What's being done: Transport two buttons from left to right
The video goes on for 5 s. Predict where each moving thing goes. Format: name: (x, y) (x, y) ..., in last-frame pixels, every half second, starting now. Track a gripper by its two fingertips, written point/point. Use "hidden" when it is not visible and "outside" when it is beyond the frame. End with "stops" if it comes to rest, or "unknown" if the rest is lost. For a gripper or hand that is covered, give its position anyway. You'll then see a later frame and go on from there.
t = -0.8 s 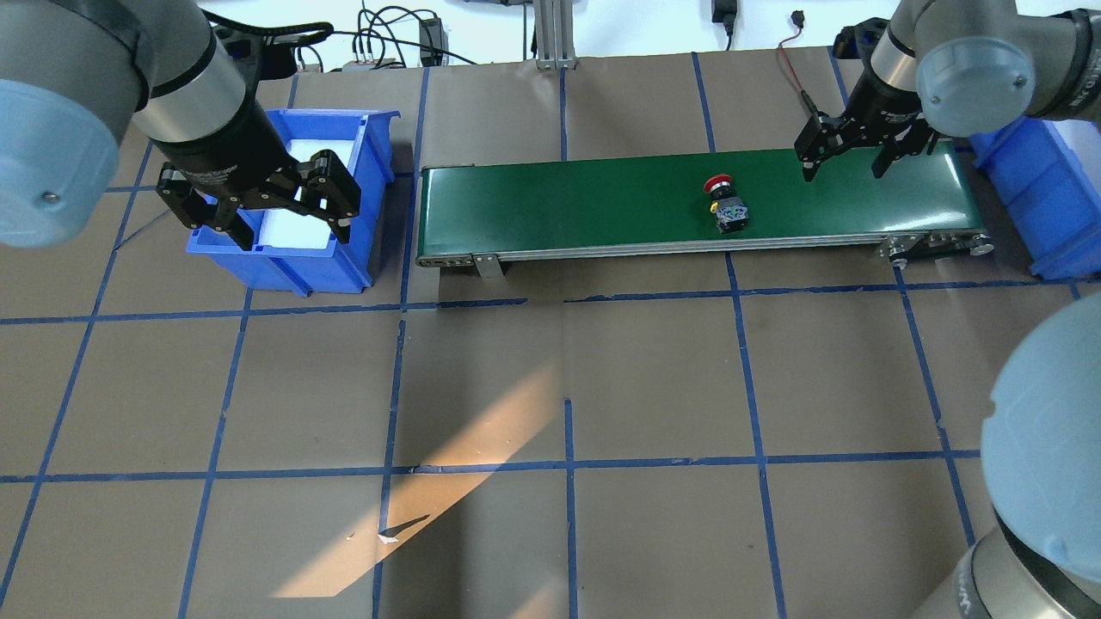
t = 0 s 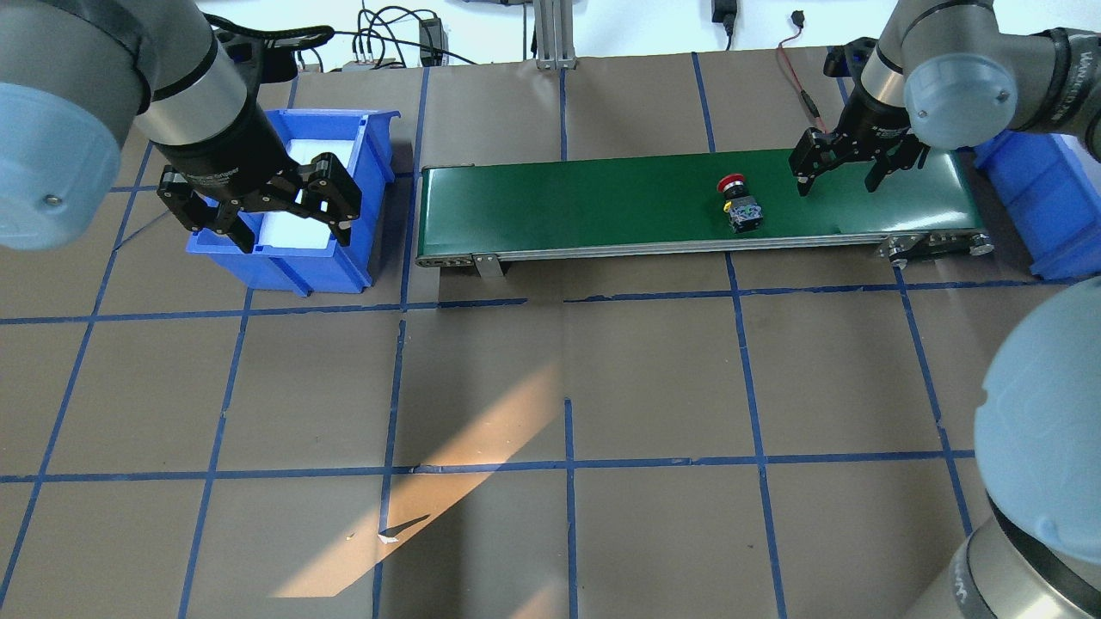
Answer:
red-capped push button: (738, 203) (748, 202) (758, 201) (767, 202) (777, 203) (823, 191) (889, 174) (1042, 150) hidden hidden (1099, 174)
robot's right gripper: (806, 190)/(869, 187) (805, 194)/(867, 190) (797, 187)/(860, 184) (759, 196)/(822, 190) (751, 211)/(810, 204) (772, 215)/(800, 212) (871, 186)/(900, 181) (1028, 164)/(1059, 156) outside outside outside

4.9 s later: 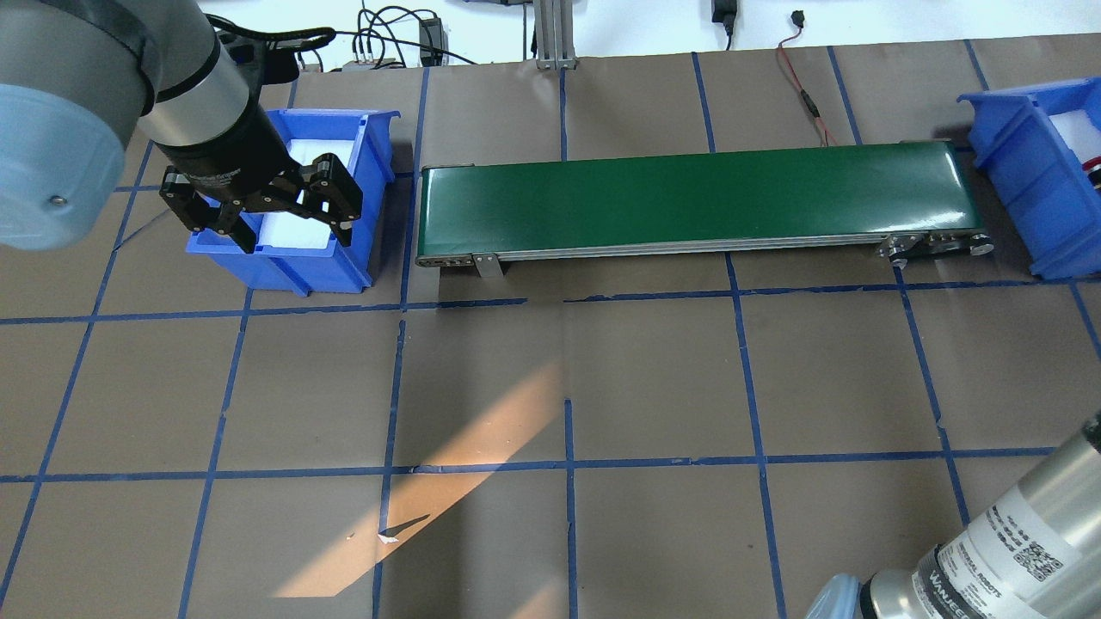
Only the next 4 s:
robot's right gripper: outside outside outside (1022, 128)/outside (831, 122)/(923, 107) (759, 162)/(848, 152) (758, 145)/(849, 146) (742, 164)/(833, 165) (708, 167)/(796, 169)

